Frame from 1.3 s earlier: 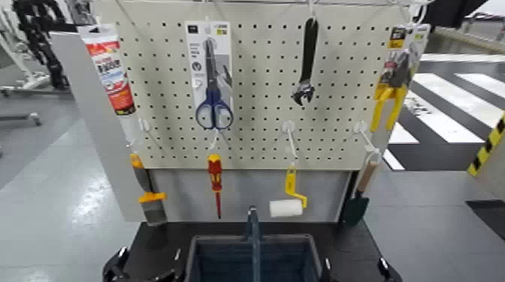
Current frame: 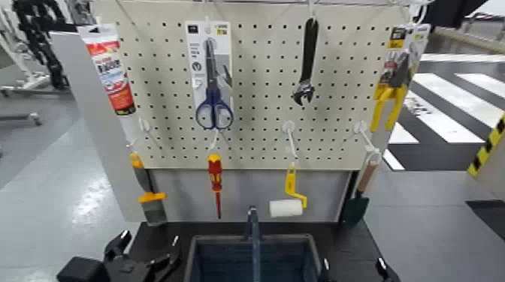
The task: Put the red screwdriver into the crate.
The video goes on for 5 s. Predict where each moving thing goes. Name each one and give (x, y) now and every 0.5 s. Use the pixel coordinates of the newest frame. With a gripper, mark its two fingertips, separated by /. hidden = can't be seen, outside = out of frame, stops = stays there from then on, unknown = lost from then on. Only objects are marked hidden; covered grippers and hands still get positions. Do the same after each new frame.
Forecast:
red screwdriver: (215, 182) (215, 182) (215, 182) (215, 182) (215, 182) (215, 182) (215, 182) (214, 182) (212, 181) (210, 181) (204, 194)
robot's left gripper: (129, 237)/(178, 244) (143, 217)/(186, 228) (160, 198)/(198, 214) (176, 180)/(209, 200) (196, 174)/(224, 195) (204, 169)/(229, 189) (215, 173)/(228, 182) (220, 175)/(225, 178) (216, 175)/(222, 178) (214, 175)/(221, 178) (209, 188)/(215, 191)

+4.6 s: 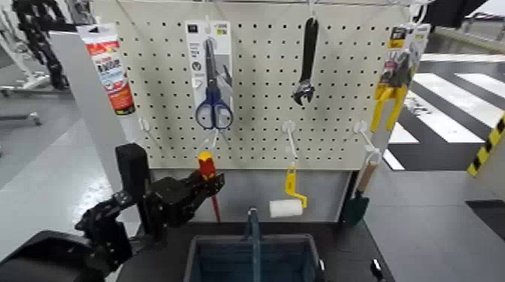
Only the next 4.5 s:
red screwdriver: (209, 180) (203, 197) (217, 225) (237, 245) (241, 259) (231, 271) (219, 276) stops
robot's left gripper: (214, 175)/(220, 179) (209, 192)/(214, 194) (221, 215)/(226, 217) (243, 238)/(247, 241) (244, 250)/(253, 255) (226, 240)/(245, 252) (201, 214)/(224, 233) (159, 194)/(199, 209) (146, 213)/(191, 224) (141, 239)/(189, 247)
robot's right gripper: (322, 270)/(375, 268) (322, 270)/(374, 268) (321, 271)/(374, 268) (320, 271)/(372, 269) (320, 271)/(372, 269) (320, 271)/(372, 269) (320, 271)/(372, 269) (320, 271)/(372, 268) (325, 272)/(377, 270) (334, 275)/(386, 273)

